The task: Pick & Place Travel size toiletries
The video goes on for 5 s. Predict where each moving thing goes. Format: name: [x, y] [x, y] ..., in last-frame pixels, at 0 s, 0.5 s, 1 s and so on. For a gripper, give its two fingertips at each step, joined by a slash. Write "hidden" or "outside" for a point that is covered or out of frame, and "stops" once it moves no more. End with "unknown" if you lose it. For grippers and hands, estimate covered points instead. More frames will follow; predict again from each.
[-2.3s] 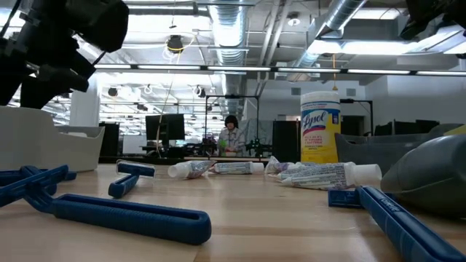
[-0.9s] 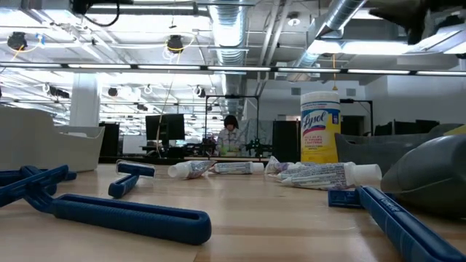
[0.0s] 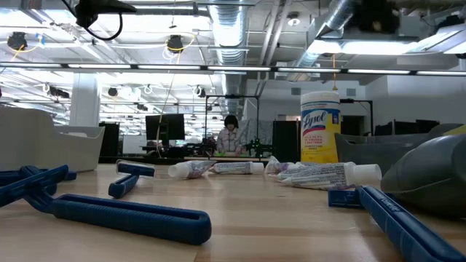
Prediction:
gray toiletry bottle: [431, 176] [431, 176] [431, 176] [431, 176] [432, 178] [432, 179] [416, 165] [374, 130] [256, 58] hidden hidden
robot's left gripper: [137, 10]/outside [137, 7]/outside [137, 5]/outside outside outside outside outside outside outside outside outside
robot's right gripper: [337, 2]/[345, 36] [352, 104]/[381, 123] [370, 140]/[409, 140] [357, 139]/[415, 141] [380, 169]/[446, 165] [389, 192]/[458, 188] [402, 192]/[449, 189] [363, 163]/[403, 164] [207, 47]/[233, 61] outside outside

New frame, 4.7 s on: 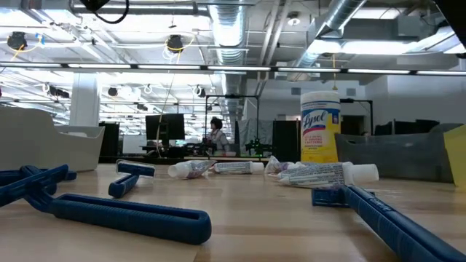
gray toiletry bottle: hidden hidden hidden hidden [106, 34] [77, 67] hidden hidden hidden hidden hidden
robot's left gripper: outside outside outside outside outside [72, 92]/[81, 85] [42, 113]/[52, 115] [38, 114]/[54, 119] [115, 43]/[126, 6] outside outside
robot's right gripper: outside outside outside outside outside outside outside outside outside [326, 96]/[335, 97] [299, 139]/[293, 137]

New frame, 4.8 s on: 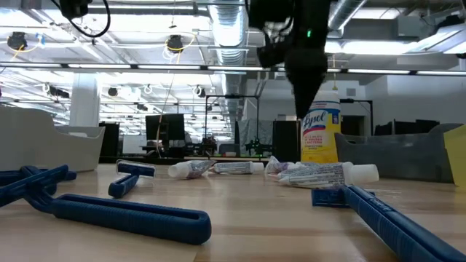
small white toothpaste tube: [300, 168] [300, 168] [301, 168] [298, 149] [315, 112] [373, 111] [404, 146] [409, 166] stops
robot's left gripper: outside outside outside stops
robot's right gripper: [301, 121]/[300, 120] [309, 163]/[301, 160] [308, 177]/[304, 175] [292, 162]/[290, 162] [305, 105]/[305, 106] [371, 119]/[372, 120] [404, 137]/[406, 138] [380, 119]/[388, 124] [327, 98]/[335, 107] [292, 156]/[303, 159] [285, 177]/[296, 177]

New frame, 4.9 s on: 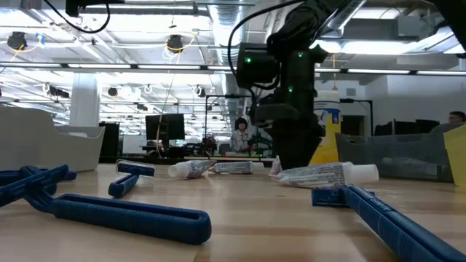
small white toothpaste tube: [288, 169] [287, 169] [287, 169] [294, 152] [322, 90] [374, 79] [398, 111] [412, 155] [412, 167] stops
robot's right gripper: [287, 178]/[298, 178] [282, 174]/[298, 176] [289, 176]/[297, 176] [293, 157]/[296, 158] [322, 93]/[326, 94] [387, 83]/[390, 82] [414, 117]/[418, 116] [419, 137]/[427, 135] [379, 113]/[395, 116] [301, 78]/[315, 89] [255, 114]/[258, 120]

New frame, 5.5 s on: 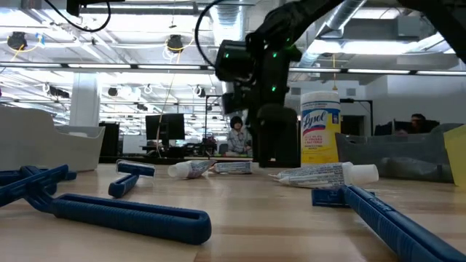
small white toothpaste tube: [237, 168] [237, 168] [237, 168] [255, 154] [300, 119] [345, 85] [376, 102] [391, 146] [393, 167] stops
robot's left gripper: outside outside outside outside outside outside outside outside [108, 4]/outside [137, 49]/[142, 16] [187, 127]/[204, 104]
robot's right gripper: [262, 167]/[256, 164] [257, 175]/[253, 172] [257, 177]/[256, 176] [259, 149]/[259, 150] [286, 75]/[287, 77] [354, 58]/[355, 59] [397, 116]/[399, 116] [404, 140]/[411, 137] [354, 112]/[370, 116] [303, 72]/[314, 83] [306, 47]/[317, 61]

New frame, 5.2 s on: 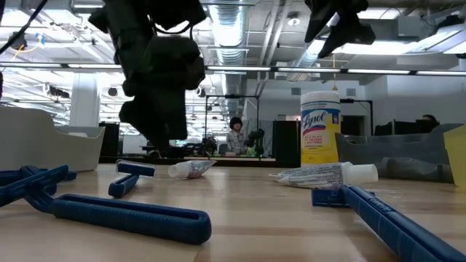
small white toothpaste tube: [191, 170] [190, 170] [190, 169] [193, 157] [213, 111] hidden hidden hidden hidden hidden [384, 75]
robot's left gripper: [168, 153]/[184, 139] [166, 157]/[192, 149] [160, 187]/[186, 184] [168, 181]/[173, 180] [200, 95]/[204, 92] outside outside outside outside outside [217, 2]/outside
robot's right gripper: [308, 44]/[319, 58] [320, 35]/[328, 50] [326, 29]/[331, 46] [324, 31]/[329, 46] [300, 10]/[305, 28] outside outside outside outside outside [379, 47]/[379, 47]

